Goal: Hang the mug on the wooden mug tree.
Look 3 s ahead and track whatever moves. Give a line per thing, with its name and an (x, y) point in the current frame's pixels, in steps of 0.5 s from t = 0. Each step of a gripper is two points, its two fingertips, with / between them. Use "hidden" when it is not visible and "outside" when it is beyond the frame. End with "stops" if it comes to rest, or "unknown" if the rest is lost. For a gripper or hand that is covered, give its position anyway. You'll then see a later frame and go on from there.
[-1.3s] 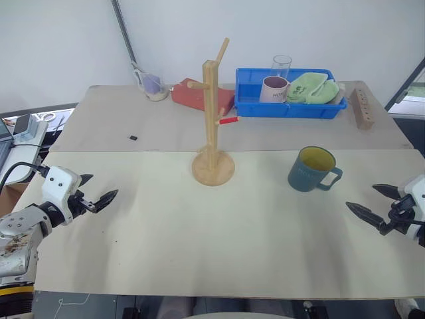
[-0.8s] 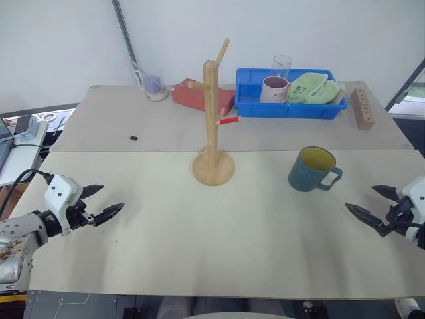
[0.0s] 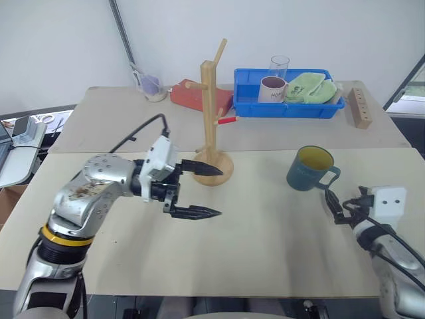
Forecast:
teal mug with yellow interior: (313, 169) (313, 169) (313, 171) (299, 154) (273, 146) (246, 141) (222, 142)
left gripper: (223, 173)/(222, 213) (236, 182)/(231, 222) (236, 182)/(232, 221) (201, 171)/(205, 205) (190, 157)/(199, 190) (188, 143)/(200, 175) (186, 134)/(201, 164)
right gripper: (326, 189)/(359, 187) (326, 182)/(354, 183) (330, 177)/(342, 176) (319, 140)/(324, 138) (287, 126)/(290, 122) (251, 118)/(253, 113) (224, 118)/(226, 102)

